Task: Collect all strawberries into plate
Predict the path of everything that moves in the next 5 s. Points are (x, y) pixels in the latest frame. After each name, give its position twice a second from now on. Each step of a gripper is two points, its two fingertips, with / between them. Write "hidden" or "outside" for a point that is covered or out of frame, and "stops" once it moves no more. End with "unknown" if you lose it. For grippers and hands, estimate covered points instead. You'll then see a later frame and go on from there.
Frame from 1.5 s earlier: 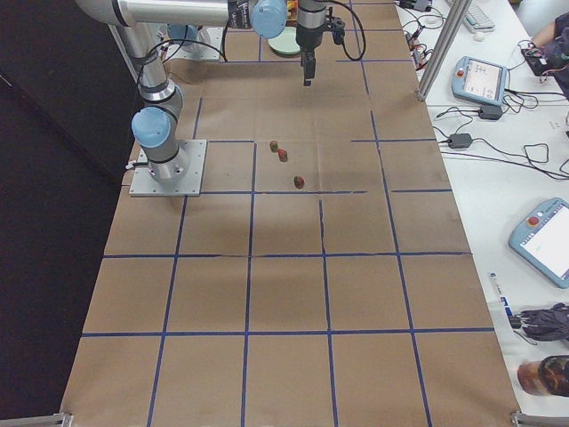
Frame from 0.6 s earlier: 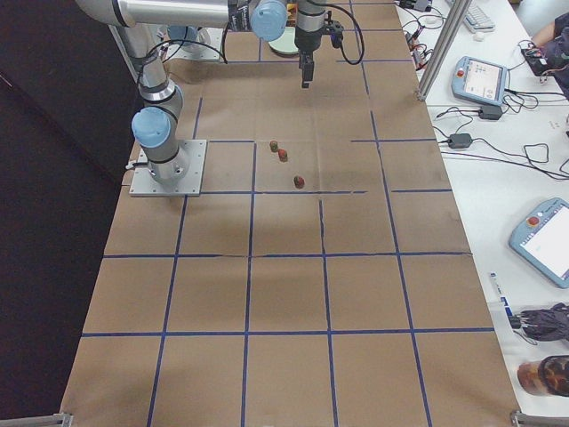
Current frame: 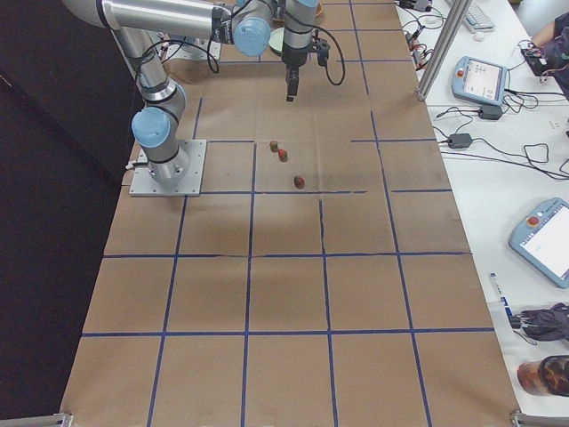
dark red-green strawberry: (274, 146) (274, 146) (274, 146) (274, 146) (274, 146) (274, 146) (275, 146) (276, 146) (280, 140) (293, 118) (305, 95)
robot's right gripper: (289, 82)/(289, 101) (277, 101)/(277, 119) (272, 122)/(271, 140) (269, 134)/(266, 151) (276, 138)/(273, 155) (277, 139)/(275, 155) (277, 142)/(275, 154) (277, 145)/(276, 151) (281, 143)/(280, 149) (297, 122)/(297, 129) (312, 91)/(312, 97)

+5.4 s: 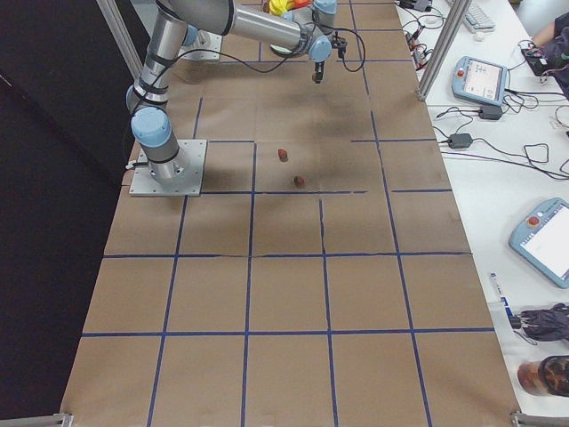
dark red-green strawberry: (316, 77) (313, 87) (312, 93) hidden hidden hidden hidden (312, 93) stops
bright red strawberry: (283, 155) (283, 155) (283, 155) (283, 155) (283, 155) (283, 155) (283, 155) (283, 155) (284, 154) (288, 150) (294, 142)
robot's left gripper: outside outside outside outside (283, 7)/(283, 18) (304, 42)/(303, 54) (311, 66)/(310, 77) (313, 80)/(311, 91) (314, 85)/(312, 95) stops
robot's right gripper: (318, 79)/(318, 84) (318, 87)/(318, 92) (315, 91)/(314, 97) (318, 74)/(317, 88) (315, 85)/(315, 101) (296, 119)/(295, 137) (285, 139)/(283, 157) (285, 146)/(283, 164) (285, 149)/(283, 162) (287, 153)/(286, 159) (299, 140)/(298, 147)

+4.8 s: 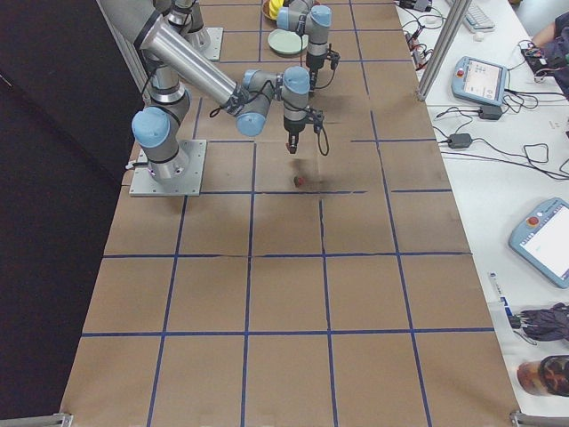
bright red strawberry: (291, 147) (302, 131) (312, 114) (317, 103) (315, 98) (314, 93) stops
robot's left gripper: (315, 88)/(314, 95) (317, 87)/(317, 92) (315, 57)/(314, 62) (299, 38)/(297, 43) (291, 36)/(289, 41) (291, 33)/(287, 41) (293, 29)/(288, 40) (298, 33)/(295, 45) (306, 52)/(306, 63) (315, 71)/(315, 83) (317, 80)/(317, 92)
robot's right gripper: (293, 147)/(293, 153) (307, 129)/(306, 135) (314, 119)/(314, 125) (322, 90)/(322, 96) (318, 83)/(318, 88) (315, 92)/(315, 97) (318, 81)/(318, 95) (323, 74)/(323, 90) (325, 104)/(328, 122) (320, 144)/(324, 165) (301, 165)/(304, 185)

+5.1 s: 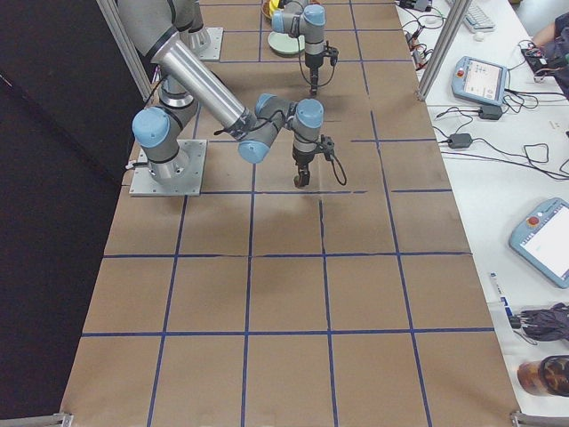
bright red strawberry: (314, 93) (315, 87) (316, 80) (314, 69) (303, 46) hidden hidden hidden hidden hidden hidden
dark red strawberry: (299, 182) (300, 181) (302, 180) (307, 173) (321, 150) (316, 126) (311, 102) (310, 94) stops
robot's left gripper: (317, 82)/(318, 94) (317, 89)/(318, 98) (319, 90)/(319, 94) (320, 65)/(319, 70) (305, 42)/(303, 47) (294, 37)/(292, 42) (294, 31)/(289, 43) (297, 28)/(291, 41) (302, 31)/(297, 44) (308, 41)/(306, 53) (315, 63)/(315, 75)
robot's right gripper: (298, 167)/(301, 186) (296, 171)/(298, 186) (301, 178)/(302, 185) (308, 175)/(309, 182) (325, 144)/(326, 150) (319, 105)/(319, 111) (312, 92)/(312, 97) (311, 92)/(311, 97) (322, 79)/(321, 91) (321, 66)/(320, 83) (295, 55)/(295, 73)

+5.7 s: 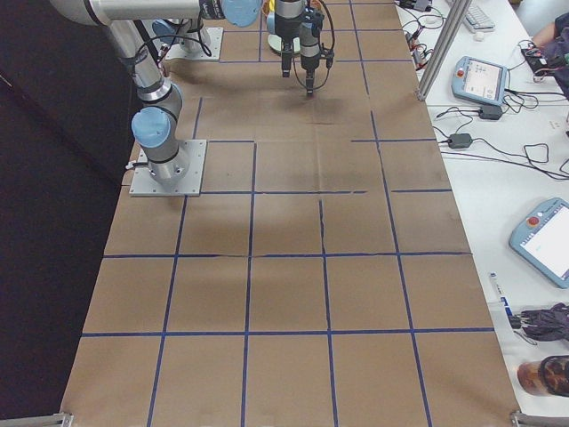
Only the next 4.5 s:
dark red strawberry: (310, 95) (310, 95) (310, 95) (308, 74) hidden hidden hidden (285, 39) stops
robot's left gripper: (315, 82)/(314, 95) (314, 86)/(313, 97) (314, 91)/(314, 96) (315, 76)/(314, 81) (301, 44)/(299, 48) (290, 38)/(288, 42) (292, 31)/(287, 41) (296, 18)/(292, 29) outside/(294, 8) outside
robot's right gripper: (287, 58)/(286, 77) (288, 63)/(287, 81) (290, 64)/(289, 82) (292, 63)/(291, 81) (293, 64)/(292, 82) (295, 65)/(295, 82) stops

